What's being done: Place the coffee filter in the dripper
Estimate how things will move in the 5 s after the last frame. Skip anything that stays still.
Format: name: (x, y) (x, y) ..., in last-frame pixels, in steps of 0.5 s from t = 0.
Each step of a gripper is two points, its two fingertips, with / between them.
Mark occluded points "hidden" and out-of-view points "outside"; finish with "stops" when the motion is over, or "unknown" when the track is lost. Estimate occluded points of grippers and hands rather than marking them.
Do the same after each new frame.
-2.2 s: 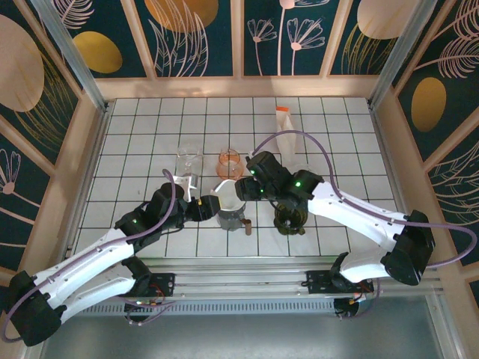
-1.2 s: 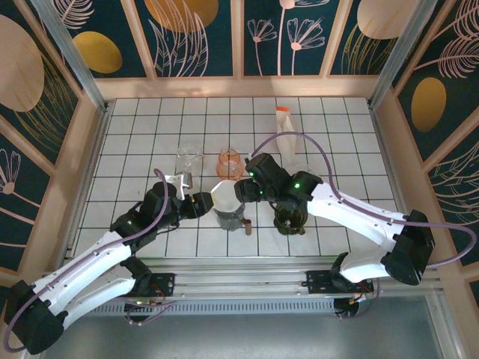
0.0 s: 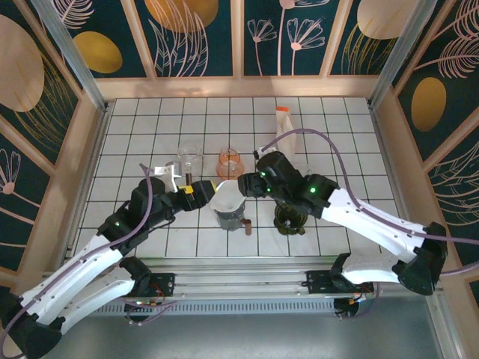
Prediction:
orange glass carafe: (230, 166) (230, 166) (230, 166) (230, 166) (230, 166) (229, 166) (227, 165) (236, 165) (253, 173) (260, 178) (260, 178)
robot's left gripper: (195, 187)/(214, 184) (173, 186)/(192, 180) (169, 194)/(190, 185) (154, 195)/(174, 183) (152, 197)/(172, 183) (152, 197)/(172, 183) (152, 197)/(171, 183) (153, 199)/(171, 184) (154, 200)/(172, 186) stops
robot's right gripper: (243, 180)/(263, 175) (259, 188)/(278, 183) (268, 177)/(286, 177) (249, 166)/(265, 167) (238, 172)/(251, 171) (231, 174)/(243, 173) (231, 172)/(239, 170) (236, 170)/(240, 169) (260, 181)/(265, 181) (262, 185)/(272, 185) (262, 175)/(277, 174)

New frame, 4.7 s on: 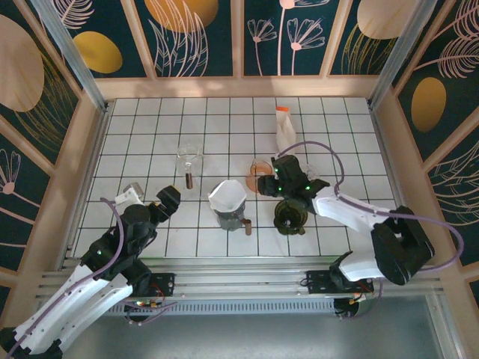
white paper coffee filter: (228, 196) (228, 196) (228, 196) (228, 196) (228, 196) (228, 196) (228, 196) (228, 190) (230, 178) (232, 165) (232, 165)
grey carafe with dripper and wooden handle: (231, 210) (231, 210) (231, 210) (231, 210) (231, 210) (231, 210) (231, 210) (231, 204) (233, 193) (234, 180) (234, 180)
robot's right gripper: (262, 183)/(275, 182) (263, 181)/(278, 179) (256, 224)/(267, 219) (246, 251)/(254, 245) (229, 252)/(234, 245) (225, 244)/(230, 237) (222, 237)/(228, 230) (219, 230)/(225, 224) (222, 215)/(228, 210) (218, 203)/(224, 198) (207, 217)/(216, 207)

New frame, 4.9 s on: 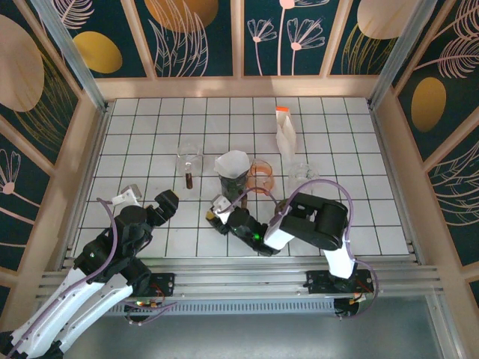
white paper coffee filter: (232, 165) (232, 165) (232, 165) (232, 165) (232, 165) (232, 165) (232, 164) (233, 163) (229, 159) (224, 152) (222, 149)
grey carafe with dripper and wooden handle: (234, 180) (234, 180) (234, 180) (234, 180) (234, 180) (234, 180) (234, 179) (234, 179) (232, 175) (227, 169) (225, 166)
robot's left gripper: (153, 205)/(172, 192) (154, 205)/(173, 193) (183, 212)/(201, 207) (217, 216)/(235, 219) (228, 207)/(247, 211) (234, 205)/(247, 208) (232, 201)/(243, 203) (233, 204)/(249, 208) (233, 198)/(247, 200) (231, 191)/(244, 192) (231, 184)/(245, 186)
robot's right gripper: (210, 211)/(218, 202) (213, 227)/(228, 212) (236, 211)/(254, 202) (260, 193)/(278, 189) (267, 189)/(285, 186) (270, 188)/(288, 185) (270, 188)/(288, 185) (272, 188)/(291, 185) (277, 188)/(295, 186) stops

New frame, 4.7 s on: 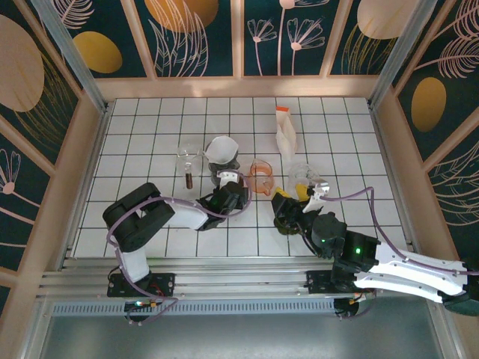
orange glass carafe: (260, 178) (260, 178) (260, 178) (260, 178) (260, 178) (261, 177) (260, 172) (248, 186) (242, 215) (240, 225) (240, 226)
robot's left gripper: (230, 187)/(243, 188) (230, 186)/(247, 188) (234, 202)/(251, 206) (207, 209)/(228, 209) (189, 212)/(210, 209) (184, 214)/(205, 210) (180, 215)/(202, 211) (174, 212)/(196, 206) (170, 212)/(192, 206) stops
robot's right gripper: (277, 188)/(296, 186) (276, 188)/(297, 186) (269, 180)/(290, 181) (263, 186)/(281, 184) (262, 188)/(277, 186) (263, 186)/(271, 185) (266, 182)/(270, 182) (257, 194)/(261, 193) (248, 233)/(251, 232) (244, 237)/(250, 234) (239, 230)/(258, 223)

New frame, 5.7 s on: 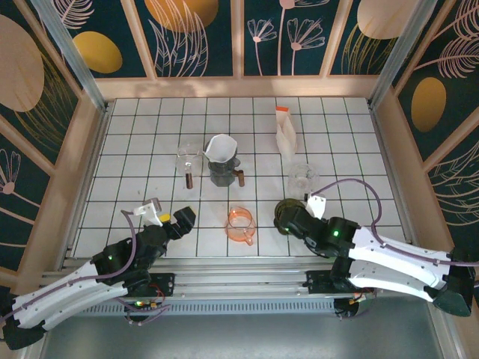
dark green glass dripper: (290, 217) (282, 212) (273, 209) (270, 209) (270, 209) (270, 208) (271, 206) (273, 203) (260, 205) (243, 209) (236, 214)
robot's right gripper: (288, 214)/(308, 219) (276, 214)/(296, 218) (267, 210)/(284, 212) (269, 217)/(282, 219) (267, 218)/(286, 219) (271, 219)/(287, 219) (273, 219)/(284, 219) (276, 218)/(278, 217) (258, 214)/(261, 213) (251, 225)/(254, 223) (247, 230)/(250, 228)

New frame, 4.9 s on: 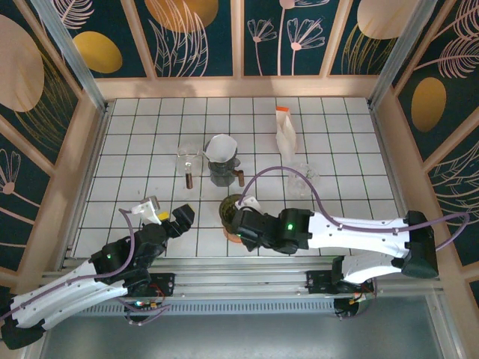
robot's right gripper: (247, 230)/(250, 228) (239, 235)/(259, 224) (270, 170)/(287, 170) (286, 144)/(295, 144) (284, 142)/(292, 140) (286, 141)/(293, 139) (287, 140)/(288, 140) (288, 137)/(288, 137) (288, 134)/(293, 133) (285, 145)/(296, 143) (288, 143)/(294, 142)

